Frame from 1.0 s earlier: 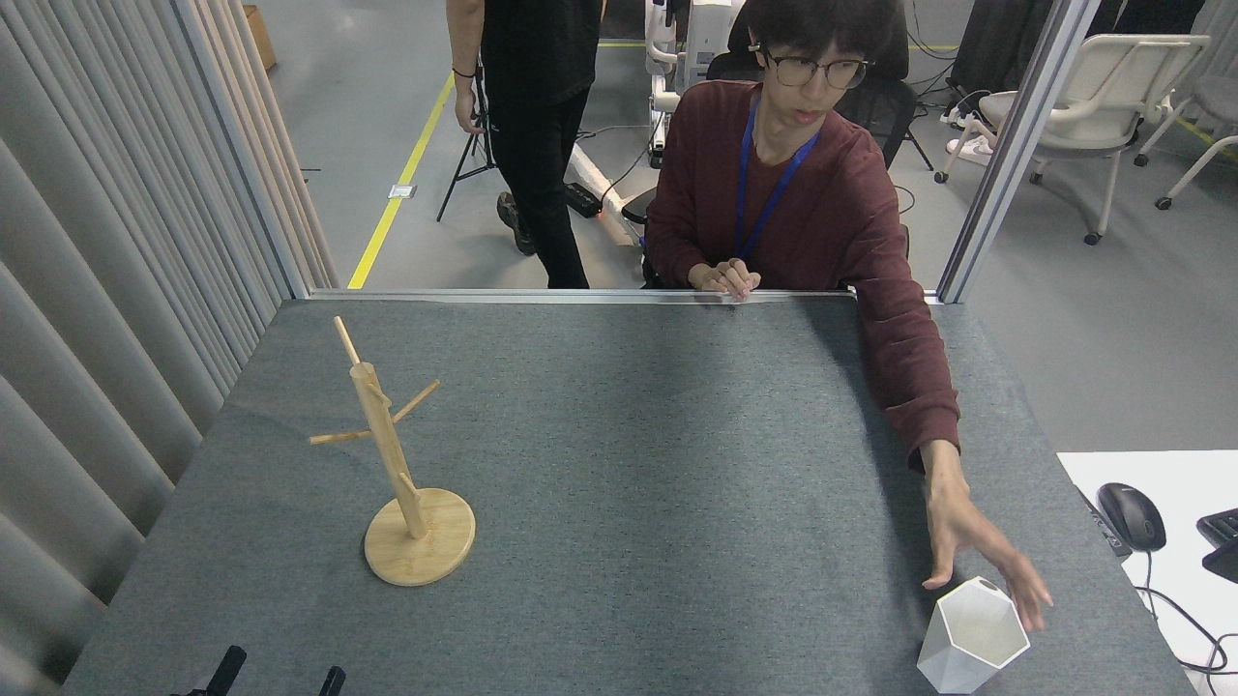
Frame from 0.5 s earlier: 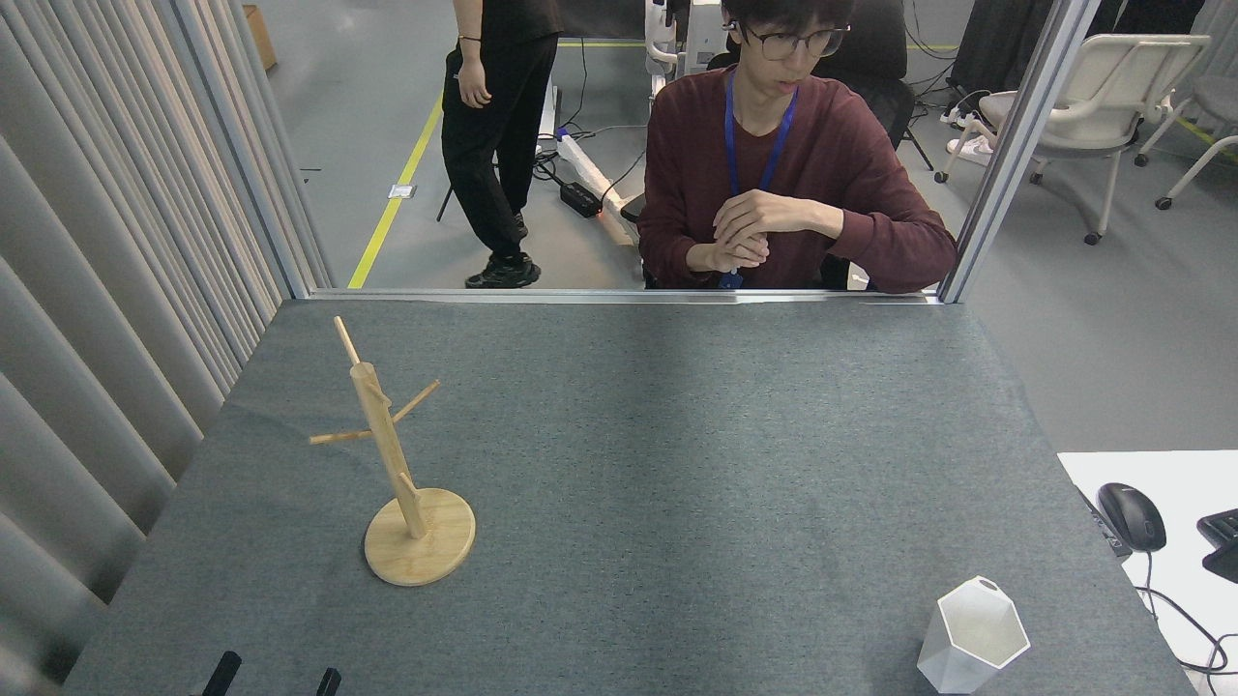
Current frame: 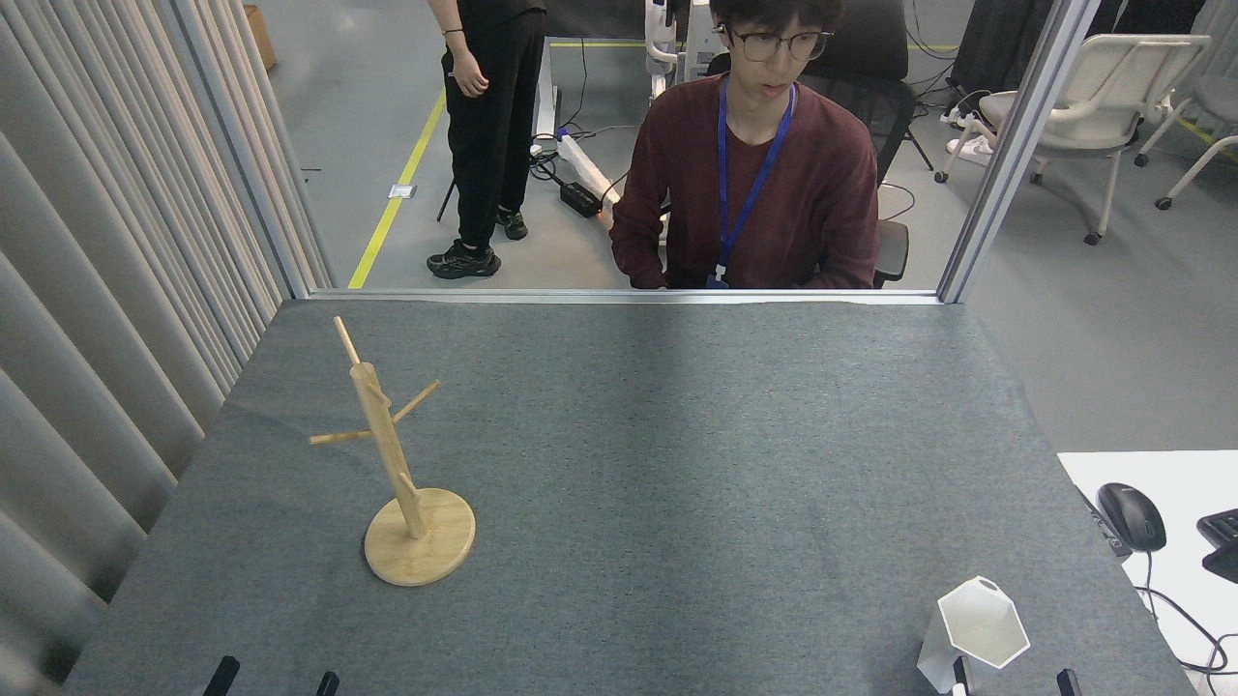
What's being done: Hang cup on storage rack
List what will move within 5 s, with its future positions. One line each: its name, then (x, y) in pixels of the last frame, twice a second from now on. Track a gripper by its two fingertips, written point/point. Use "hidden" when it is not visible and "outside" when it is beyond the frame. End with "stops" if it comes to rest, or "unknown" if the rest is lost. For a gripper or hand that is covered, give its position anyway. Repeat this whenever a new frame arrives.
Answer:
white hexagonal cup: (971, 636) (971, 636) (970, 631) (990, 577) (796, 476) (659, 479) (619, 506) (613, 512) (611, 510) (600, 528) (423, 544)
robot's left gripper: (240, 655)/(331, 667) (238, 656)/(330, 668) (235, 655)/(327, 667) (249, 642)/(340, 657) (509, 541)/(582, 582) (587, 524)/(657, 574) (600, 494)/(670, 545) (627, 494)/(658, 517) (626, 492)/(654, 512) (621, 511)/(649, 532) (457, 521)/(488, 535)
robot's right gripper: (1058, 667)/(961, 659) (1034, 644)/(941, 639) (1015, 631)/(929, 628) (1013, 593)/(954, 590) (830, 459)/(772, 464) (681, 470)/(623, 488) (630, 497)/(573, 522) (639, 514)/(570, 544) (645, 510)/(553, 550) (804, 424)/(706, 422) (948, 600)/(855, 609)

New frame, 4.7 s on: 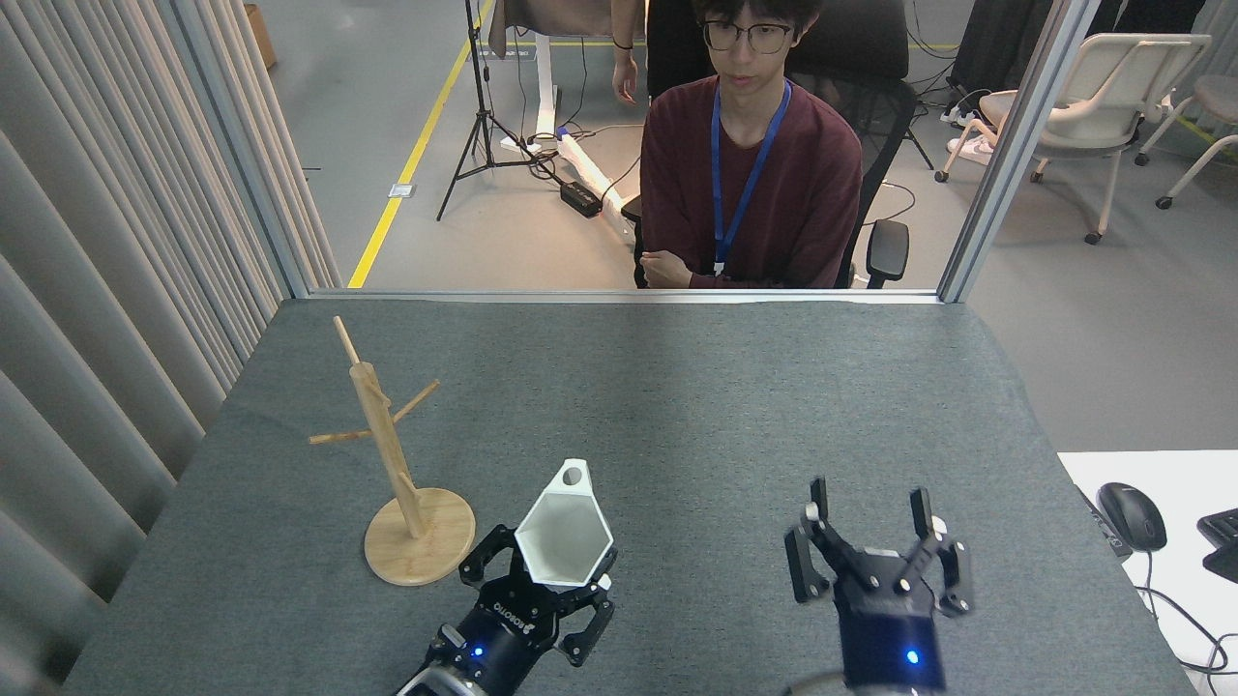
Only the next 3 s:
white hexagonal cup: (565, 526) (294, 560) (280, 498) (294, 465) (332, 475) (340, 479) (346, 482)
robot's left gripper: (575, 511)/(604, 530) (319, 535)/(354, 546) (237, 447)/(268, 458) (277, 437)/(305, 451) (306, 447)/(337, 464) (305, 448)/(377, 487) (305, 471)/(378, 510)
robot's right gripper: (915, 496)/(823, 492) (950, 623)/(858, 631) stops

